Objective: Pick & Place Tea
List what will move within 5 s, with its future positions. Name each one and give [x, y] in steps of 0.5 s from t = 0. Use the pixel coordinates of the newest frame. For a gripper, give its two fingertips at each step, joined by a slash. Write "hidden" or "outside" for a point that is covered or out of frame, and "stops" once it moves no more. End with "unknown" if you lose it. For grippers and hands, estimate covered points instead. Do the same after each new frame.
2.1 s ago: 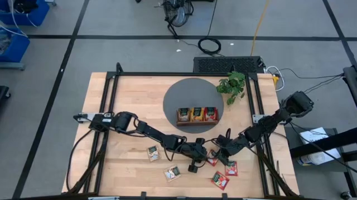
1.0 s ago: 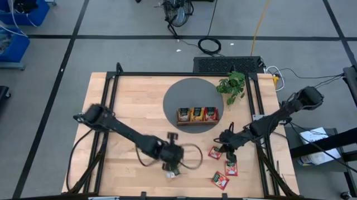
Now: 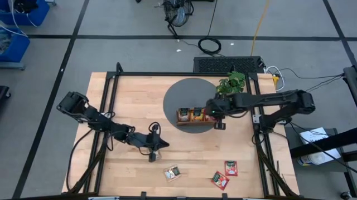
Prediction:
beige tea bag: [153, 153] [153, 153] [153, 153] [153, 153] [153, 153] [153, 153] [153, 153] [153, 153] [153, 153] [153, 153] [165, 153]
robot's left gripper: [170, 145]/[170, 146] [170, 145]/[170, 146] [169, 145]/[169, 146] [169, 145]/[169, 146] [169, 144]/[169, 145] [169, 144]/[169, 144] [168, 144]/[168, 145] [167, 145]/[167, 146] [153, 157]/[153, 157] [151, 154]/[151, 155] [162, 151]/[162, 152]
robot's right gripper: [213, 112]/[213, 112] [213, 114]/[213, 114] [212, 114]/[212, 114] [211, 113]/[211, 110] [213, 113]/[214, 107] [206, 155]/[206, 154] [202, 160]/[202, 160] [200, 158]/[200, 158] stops

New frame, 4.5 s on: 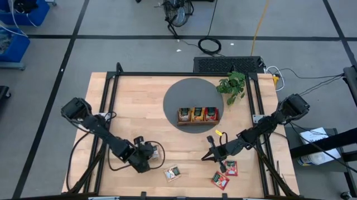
beige tea bag: [153, 153] [165, 153] [177, 153] [179, 153] [178, 154] stops
robot's left gripper: [151, 154]/[151, 155] [162, 151]/[162, 152] [173, 155]/[173, 155] [176, 159]/[176, 160] [176, 158]/[176, 159] [178, 157]/[178, 158] [172, 147]/[173, 150] [170, 147]/[172, 154] [172, 149]/[174, 156] [175, 153]/[176, 158] [174, 148]/[174, 154]
robot's right gripper: [200, 160]/[200, 160] [199, 159]/[199, 159] [188, 151]/[188, 151] [183, 158]/[183, 158] [183, 162]/[183, 162] [183, 158]/[183, 158] stops

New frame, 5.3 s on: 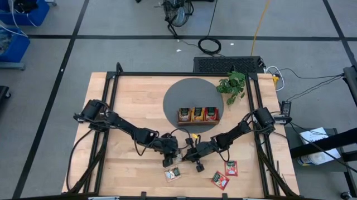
beige tea bag: [177, 156] [176, 155] [175, 152] [174, 137] [180, 117] [184, 113] stops
robot's left gripper: [175, 152]/[175, 157] [175, 153]/[176, 155] [176, 151]/[176, 152] [174, 137]/[174, 137] [178, 114]/[178, 115] [182, 116]/[182, 116] [183, 116]/[183, 117] [183, 115]/[183, 118] [182, 109]/[183, 117] [185, 152]/[185, 152] [185, 153]/[185, 154]
robot's right gripper: [185, 158]/[185, 158] [185, 157]/[185, 157] [185, 159]/[184, 158] [188, 164]/[187, 160] [189, 167]/[189, 165] [190, 166]/[189, 166] [190, 166]/[189, 166] [190, 166]/[190, 165] [190, 166]/[190, 165] [198, 163]/[197, 163] [225, 177]/[225, 177]

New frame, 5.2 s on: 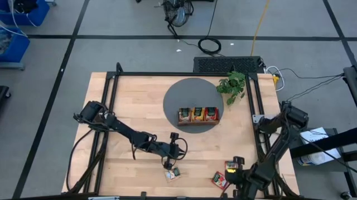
red tea bag: [231, 168] [233, 166] [235, 165] [236, 165] [229, 163] [210, 161] [199, 159] [196, 159] [194, 158] [194, 158] [191, 158]
robot's right gripper: [228, 178]/[228, 178] [228, 171]/[228, 171] [231, 166]/[231, 166] [247, 168]/[247, 168] [237, 163]/[237, 163] [214, 161]/[214, 161] [200, 162]/[200, 162] [199, 167]/[199, 167] [201, 155]/[201, 155] [196, 155]/[196, 155] [196, 166]/[196, 166]

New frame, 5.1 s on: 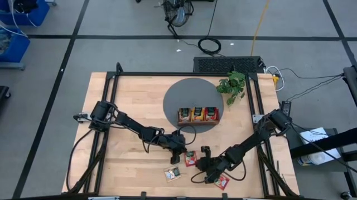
red tea bag: [190, 158] [189, 160] [189, 160] [188, 160] [187, 160] [187, 159] [186, 158] [186, 155] stops
robot's left gripper: [187, 150]/[187, 151] [186, 153]/[186, 154] [186, 149]/[186, 151] [184, 154]/[183, 155] [180, 154]/[179, 156] [177, 149]/[178, 158] [179, 150]/[181, 159] [181, 150]/[182, 157] [184, 151]/[184, 153] [185, 150]/[185, 150] [186, 156]/[186, 157]
robot's right gripper: [196, 166]/[196, 166] [197, 164]/[197, 164] [192, 166]/[192, 166] [192, 165]/[192, 165] [194, 162]/[194, 162] [194, 162]/[194, 162] [194, 159]/[194, 159] [193, 158]/[193, 158] [192, 157]/[192, 157] [193, 167]/[193, 167] [194, 165]/[194, 161]

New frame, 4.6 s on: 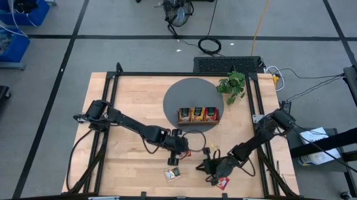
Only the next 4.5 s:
red tea bag: [185, 153] [184, 155] [185, 155] [187, 154] [193, 150] [207, 132] [211, 117] stops
robot's left gripper: [184, 150]/[184, 150] [186, 156]/[186, 156] [188, 154]/[188, 154] [189, 154]/[189, 154] [182, 153]/[181, 159] [177, 167]/[177, 168] [178, 166]/[178, 167] stops
robot's right gripper: [194, 169]/[194, 169] [193, 163]/[193, 158] [189, 158]/[189, 151] [189, 154]/[189, 154] [193, 150]/[193, 150] [211, 131]/[211, 131] [212, 117]/[212, 117] [212, 113]/[212, 113] [212, 115]/[212, 115] [211, 114]/[211, 112]

